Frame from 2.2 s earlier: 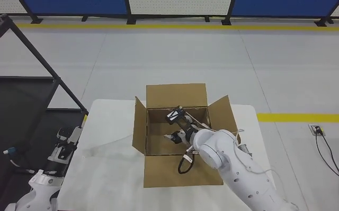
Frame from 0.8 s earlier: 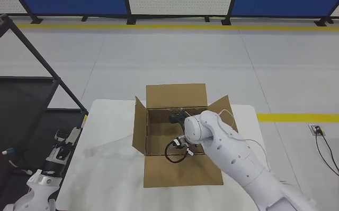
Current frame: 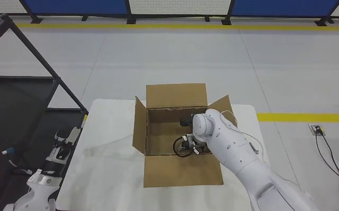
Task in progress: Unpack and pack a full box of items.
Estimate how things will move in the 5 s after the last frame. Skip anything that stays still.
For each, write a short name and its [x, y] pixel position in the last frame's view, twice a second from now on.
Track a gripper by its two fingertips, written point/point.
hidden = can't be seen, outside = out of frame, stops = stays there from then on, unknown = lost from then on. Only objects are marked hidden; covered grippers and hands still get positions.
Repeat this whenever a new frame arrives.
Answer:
cardboard box: [181, 135] [181, 135] [181, 135] [181, 134] [179, 130] stops
smooth metal cylinder: hidden hidden hidden hidden hidden hidden [188, 135] [198, 140] [209, 145] [218, 151] [225, 159]
flanged metal cylinder: [252, 149] [248, 150] hidden hidden hidden hidden [252, 150] [247, 151] [243, 151] [241, 152] [245, 151]
robot's right gripper: [177, 150]/[203, 147] [180, 152]/[207, 149] [181, 155]/[207, 152] [183, 155]/[204, 153] [184, 147]/[194, 146] [180, 140]/[189, 139] [182, 135]/[191, 133] [188, 138]/[197, 136] [186, 138]/[194, 134] [219, 155]/[227, 148] [236, 163]/[245, 160]

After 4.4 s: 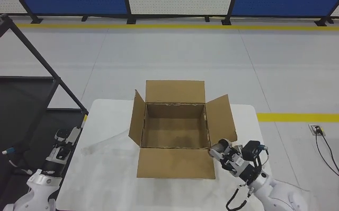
smooth metal cylinder: [217, 149] [223, 158] [230, 166] [231, 170] [228, 171] [236, 170] [238, 170] stops
flanged metal cylinder: [240, 152] [244, 151] [249, 150] [248, 150] [244, 151] [241, 152] [243, 152] [247, 151] [249, 150] [245, 151] [243, 152]
robot's right gripper: [210, 149]/[218, 142] [237, 163]/[246, 159] [235, 163]/[243, 160] [222, 174]/[228, 166] [222, 174]/[227, 164] [231, 173]/[236, 163] [231, 173]/[236, 164] [233, 174]/[239, 165] [233, 177]/[241, 164] [233, 182]/[245, 161] [238, 184]/[252, 160]

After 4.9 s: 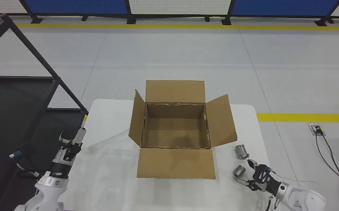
cardboard box: [179, 129] [179, 129] [179, 129] [179, 129] [179, 129] [179, 129] [179, 130] [179, 131] [179, 132] [177, 135] [175, 138]
flanged metal cylinder: [242, 152] [245, 151] [247, 150] [249, 150] [245, 151] [242, 152] [243, 152] [245, 151] [248, 151] [246, 151] [242, 152]
robot's left gripper: [70, 132]/[84, 130] [68, 131]/[81, 128] [56, 130]/[65, 125] [55, 131]/[63, 126] stops
robot's right gripper: [236, 183]/[250, 160] [241, 180]/[257, 156] [243, 174]/[259, 151] [235, 162]/[247, 143] [234, 146]/[240, 133] [237, 133]/[242, 127] [227, 119]/[236, 123] [227, 122]/[228, 122] [229, 122]/[229, 122] [223, 126]/[223, 126] [225, 125]/[233, 124]

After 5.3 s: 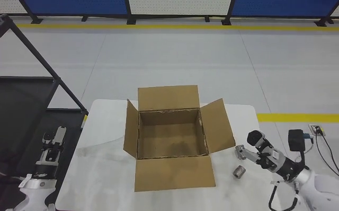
smooth metal cylinder: [239, 171] [239, 171] [239, 171] [239, 171] [239, 171] [239, 171] [242, 167] [256, 144] [238, 124] [215, 121] [202, 125]
flanged metal cylinder: [242, 152] [246, 151] [249, 150] [247, 151] [243, 152] [243, 152] [246, 151] [249, 150] [247, 151] [243, 152] hidden
robot's right gripper: [241, 153]/[251, 133] [249, 169]/[258, 145] [231, 179]/[243, 147] [241, 180]/[258, 151] [235, 183]/[250, 157] [234, 182]/[246, 160] [235, 173]/[241, 163] [255, 147]/[264, 137] [233, 127]/[244, 115] [204, 126]/[212, 114] [203, 126]/[212, 114]

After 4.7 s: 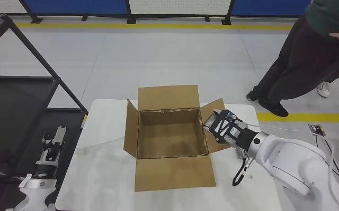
smooth metal cylinder: [211, 121] [196, 127] [180, 132] [176, 135] [179, 138] [177, 138] [172, 136] [167, 135] [167, 133] [170, 135] [170, 136]
flanged metal cylinder: [242, 152] hidden hidden [249, 150] [246, 151] [244, 151] hidden hidden [248, 151] [245, 151] [244, 151]
robot's right gripper: [204, 126]/[212, 114] [193, 129]/[200, 116] [168, 134]/[171, 123] [171, 138]/[176, 129] [175, 141]/[180, 133] [170, 147]/[180, 127] [162, 136]/[169, 116] [156, 134]/[162, 107] [214, 126]/[244, 104] [236, 147]/[262, 132] [232, 153]/[254, 139]

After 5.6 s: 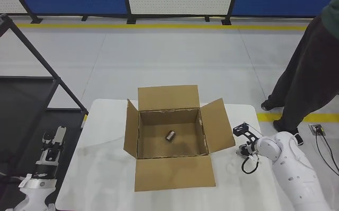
flanged metal cylinder: [244, 151] [251, 131] [231, 95] [185, 121] [176, 135] [176, 138] stops
robot's left gripper: [54, 133]/[63, 128] [54, 133]/[63, 128] [54, 133]/[63, 128] [54, 133]/[63, 128] [54, 133]/[63, 128] [54, 133]/[63, 128] [54, 133]/[63, 128] [54, 133]/[63, 128] [59, 131]/[70, 127] [117, 129]/[140, 139] [140, 133]/[162, 145]
robot's right gripper: [235, 154]/[251, 146] [246, 130]/[250, 128] [224, 92]/[230, 88] [171, 122]/[173, 116] [174, 141]/[176, 137] [172, 143]/[177, 133] [169, 130]/[174, 118] [170, 133]/[183, 104] [170, 133]/[183, 103] [220, 131]/[231, 102] [236, 134]/[245, 110]

